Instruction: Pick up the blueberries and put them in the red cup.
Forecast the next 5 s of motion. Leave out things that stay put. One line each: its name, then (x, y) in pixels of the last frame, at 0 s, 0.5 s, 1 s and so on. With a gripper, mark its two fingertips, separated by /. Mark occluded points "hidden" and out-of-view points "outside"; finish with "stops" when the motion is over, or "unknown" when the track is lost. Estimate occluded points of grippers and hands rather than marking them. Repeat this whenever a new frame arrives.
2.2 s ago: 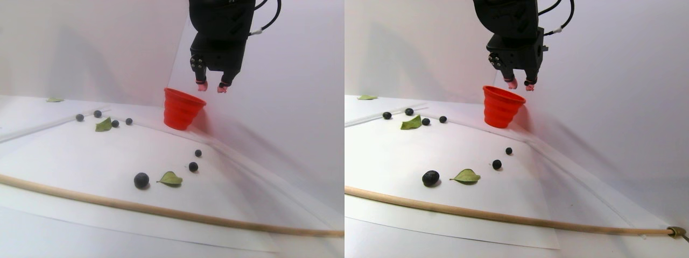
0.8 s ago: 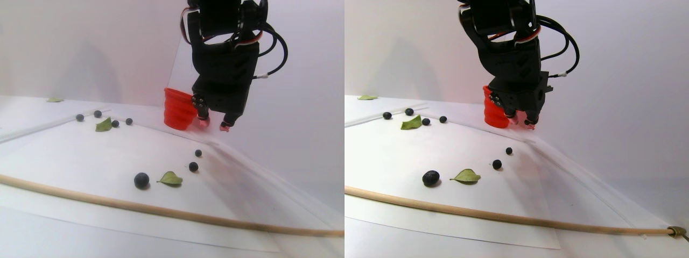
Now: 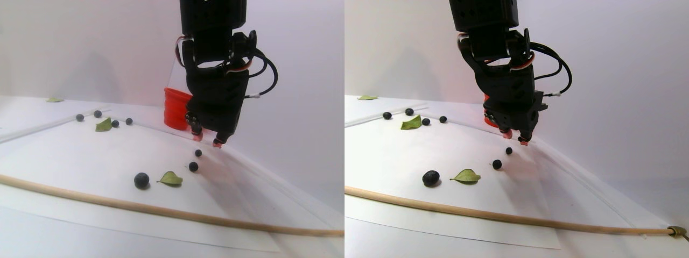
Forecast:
small blueberry: (198, 153) (198, 153) (198, 153) (198, 153) (199, 153) (199, 154) (197, 154) (193, 150) (188, 139) (183, 126) (180, 114)
black gripper with pink tips: (197, 139)/(216, 145) (194, 144)/(212, 150) (189, 146)/(210, 153) (190, 151)/(210, 155) (191, 152)/(209, 156) (192, 153)/(208, 156) (190, 152)/(206, 155) (185, 148)/(201, 151) (180, 137)/(196, 139) (175, 124)/(191, 125) (171, 111)/(187, 113)

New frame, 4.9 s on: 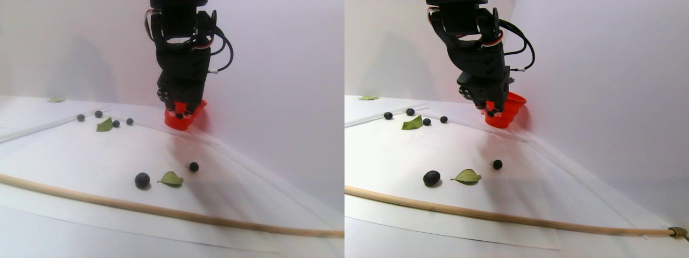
small blueberry: (180, 116) (179, 108) (175, 108) (177, 91) (177, 83) (181, 83) (185, 83) hidden hidden hidden hidden
black gripper with pink tips: (171, 113)/(187, 115) (171, 105)/(187, 106) (168, 105)/(184, 106) (169, 89)/(184, 90) (170, 83)/(184, 82) (174, 83)/(189, 82) (178, 83)/(193, 82) stops

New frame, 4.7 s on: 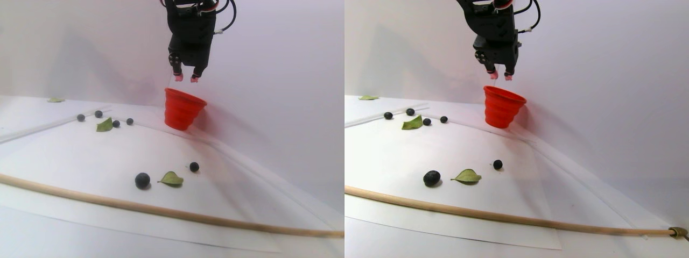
black gripper with pink tips: (179, 80)/(195, 81) (178, 82)/(195, 84) (177, 89)/(194, 91) (182, 84)/(199, 86) (186, 92)/(202, 96) (194, 96)/(211, 99) (200, 98)/(219, 101) (200, 118)/(219, 124) (201, 135)/(221, 142) (201, 146)/(221, 153) (195, 153)/(214, 161)

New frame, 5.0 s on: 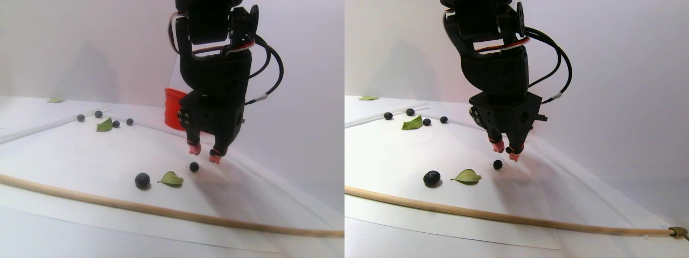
medium blueberry: (194, 167) (194, 167) (194, 167) (194, 167) (194, 167) (194, 167) (192, 167) (189, 160) (186, 146) (183, 133) (179, 122)
black gripper with pink tips: (195, 153)/(214, 161) (189, 157)/(210, 167) (187, 161)/(206, 169) (186, 163)/(205, 170) (186, 164)/(204, 170) (186, 165)/(203, 171) (184, 166)/(201, 172) (181, 158)/(198, 163) (177, 145)/(195, 148) (174, 131)/(192, 133) (171, 120)/(189, 121)

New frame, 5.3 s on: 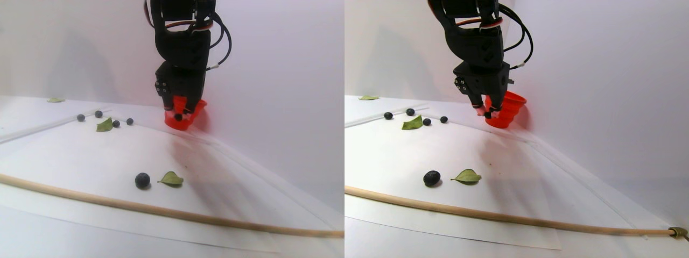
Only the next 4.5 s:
medium blueberry: (179, 117) (175, 114) (176, 101) (177, 88) (181, 82) (186, 81) hidden hidden hidden hidden
black gripper with pink tips: (170, 116)/(187, 116) (168, 112)/(184, 113) (169, 100)/(185, 100) (171, 88)/(185, 87) (175, 82)/(189, 81) (180, 81)/(194, 80) (181, 82)/(197, 82) (181, 83)/(197, 83) (180, 86)/(196, 86) (173, 86)/(190, 86)

